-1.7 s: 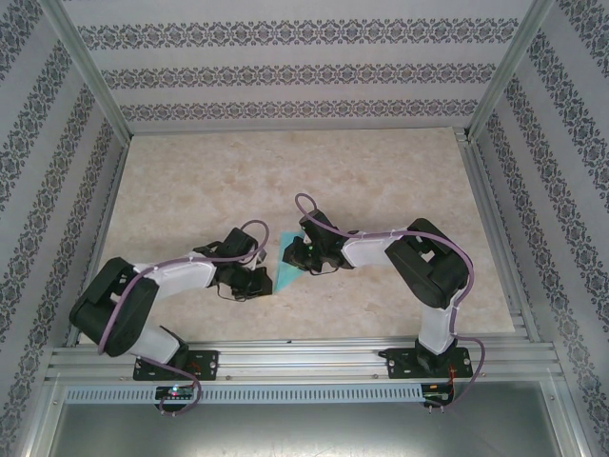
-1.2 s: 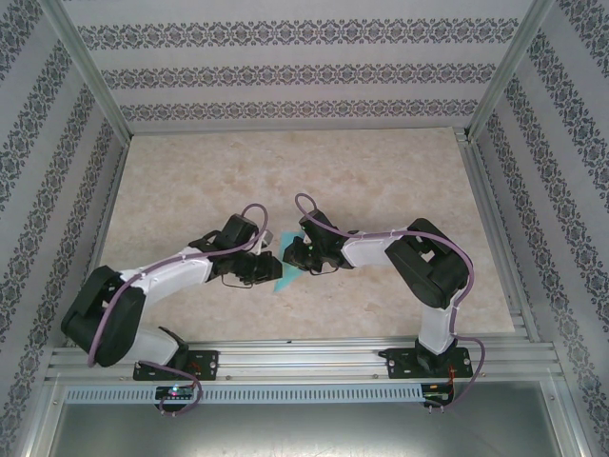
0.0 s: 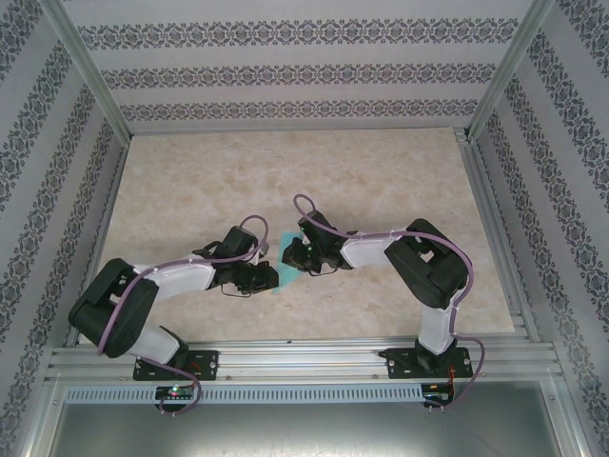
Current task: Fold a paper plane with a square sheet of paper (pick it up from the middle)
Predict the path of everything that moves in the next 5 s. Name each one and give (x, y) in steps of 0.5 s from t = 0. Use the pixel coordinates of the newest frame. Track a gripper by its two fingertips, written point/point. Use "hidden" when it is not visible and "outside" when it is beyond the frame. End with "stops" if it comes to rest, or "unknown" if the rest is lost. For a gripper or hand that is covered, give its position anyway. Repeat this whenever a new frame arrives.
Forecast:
robot's left gripper: (275, 286)/(279, 285) (284, 281)/(288, 279) (276, 286)/(279, 285) (269, 292)/(272, 291) (283, 281)/(287, 280) (277, 290)/(280, 290) (261, 293)/(266, 291) (279, 277)/(283, 275) (276, 278)/(278, 278) stops
robot's right gripper: (285, 262)/(287, 263) (285, 262)/(287, 263) (285, 262)/(287, 263) (285, 262)/(287, 263) (285, 262)/(287, 263) (283, 264)/(286, 265) (283, 265)/(285, 266) (283, 265)/(285, 266) (286, 262)/(288, 263) (296, 254)/(298, 256) (279, 256)/(280, 257)

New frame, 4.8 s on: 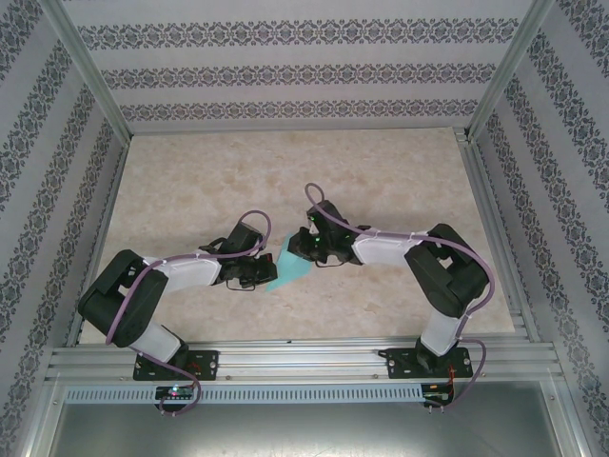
turquoise folded paper: (291, 260) (292, 260) (294, 259) (294, 259) (290, 264) (286, 269) stops
robot's left gripper: (274, 277)/(275, 277) (274, 277)/(275, 277) (275, 277)/(275, 277) (275, 279)/(275, 278) (271, 288)/(271, 288) (281, 272)/(283, 271) (282, 286)/(284, 285) (276, 292)/(278, 291) (262, 301)/(266, 300) (280, 277)/(284, 276) (272, 289)/(276, 287)
robot's right gripper: (289, 249)/(291, 250) (287, 258)/(288, 259) (314, 235)/(315, 236) (309, 224)/(310, 225) (294, 255)/(294, 255) stops

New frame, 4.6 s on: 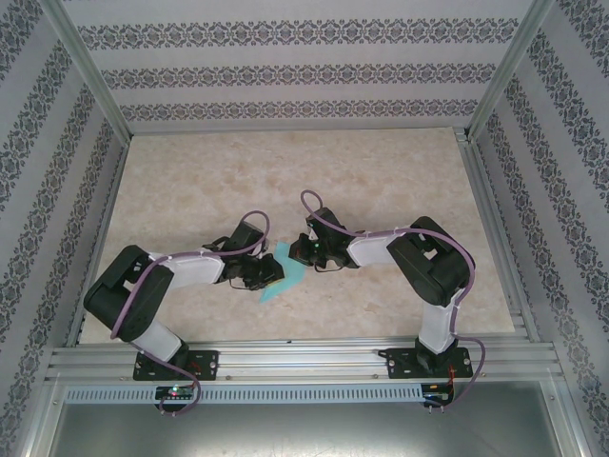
robot's left gripper: (280, 279)/(283, 278) (270, 291)/(274, 289) (259, 302)/(264, 301) (246, 295)/(254, 293) (253, 285)/(266, 282) (260, 285)/(272, 284) (261, 287)/(272, 286) (263, 288)/(268, 287) (269, 287)/(272, 286) (264, 279)/(270, 278) (275, 273)/(279, 273)
robot's right gripper: (292, 256)/(292, 256) (292, 255)/(292, 255) (292, 255)/(292, 255) (289, 259)/(290, 259) (291, 255)/(300, 255) (303, 268)/(313, 272) (299, 274)/(308, 280) stops

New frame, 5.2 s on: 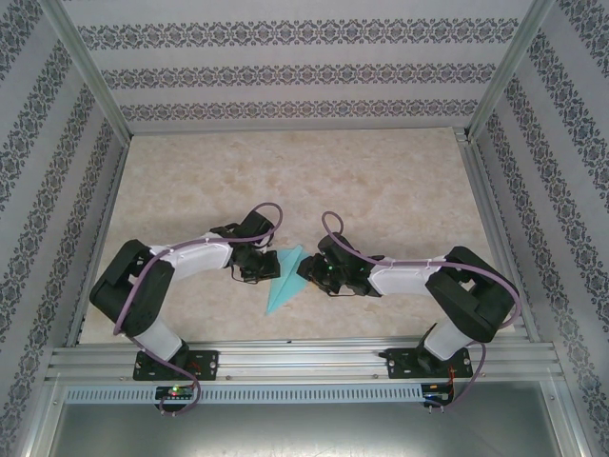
turquoise folded paper: (286, 275) (286, 276) (288, 276) (288, 275) (288, 275) (287, 274) (302, 247) (335, 246) (340, 254) (323, 259) (309, 266)
robot's left gripper: (274, 276)/(277, 276) (273, 278)/(276, 277) (275, 277)/(278, 277) (277, 278)/(280, 277) (277, 278)/(280, 277) (277, 277)/(280, 277) (269, 264)/(274, 263) (227, 258)/(240, 254) (213, 259)/(230, 252) (197, 265)/(215, 257) (196, 268)/(215, 259)
robot's right gripper: (300, 272)/(309, 279) (300, 275)/(308, 281) (300, 275)/(307, 281) (296, 271)/(305, 277) (292, 261)/(302, 268) (290, 260)/(295, 263) (294, 252)/(295, 252) (340, 224)/(342, 224) (335, 228)/(336, 228) (297, 248)/(302, 246) (264, 257)/(281, 255)

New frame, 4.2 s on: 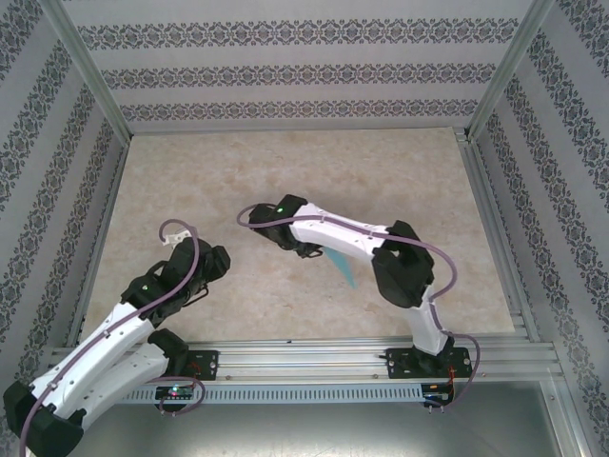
turquoise folded paper: (331, 254) (317, 262) (303, 269) (293, 274) (292, 276) (291, 275) (291, 275) (292, 274) (292, 270) stops
robot's left gripper: (203, 262)/(222, 254) (196, 266)/(215, 257) (204, 269)/(223, 260) (234, 274)/(253, 268) (261, 274)/(278, 267) (269, 274)/(282, 267) (270, 276)/(281, 269) (279, 269)/(285, 265) (281, 261)/(281, 261) stops
robot's right gripper: (324, 236)/(326, 235) (270, 261)/(286, 255) (272, 246)/(277, 247) (288, 255)/(292, 256) (297, 256)/(300, 259) (299, 255)/(301, 259) (299, 255)/(301, 259) (297, 255)/(300, 259) (309, 237)/(320, 240) (287, 296)/(298, 283) (287, 289)/(295, 280)

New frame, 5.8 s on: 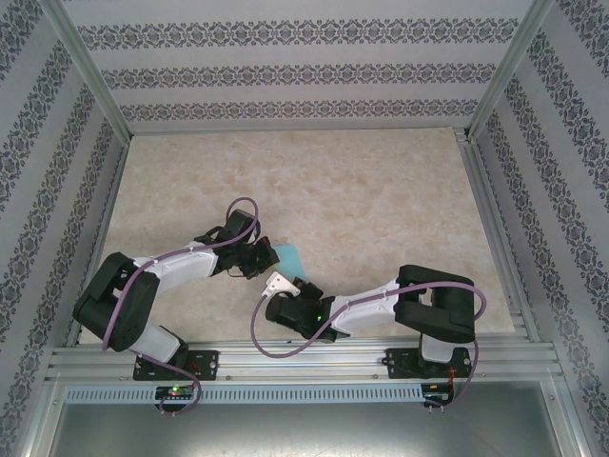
robot's left gripper: (277, 262)/(277, 262) (264, 262)/(274, 255) (245, 256)/(260, 247) (245, 261)/(259, 252) (247, 264)/(261, 255) (260, 261)/(279, 248) (265, 260)/(273, 254) (268, 260)/(269, 259) (268, 260)/(269, 260) (269, 260)/(269, 260) (263, 260)/(268, 257)
robot's right gripper: (292, 284)/(294, 282) (293, 282)/(293, 282) (290, 278)/(290, 278) (291, 273)/(291, 273) (293, 272)/(293, 272) (286, 276)/(286, 276) (283, 280)/(285, 279) (284, 283)/(290, 278) (287, 280)/(292, 275) stops

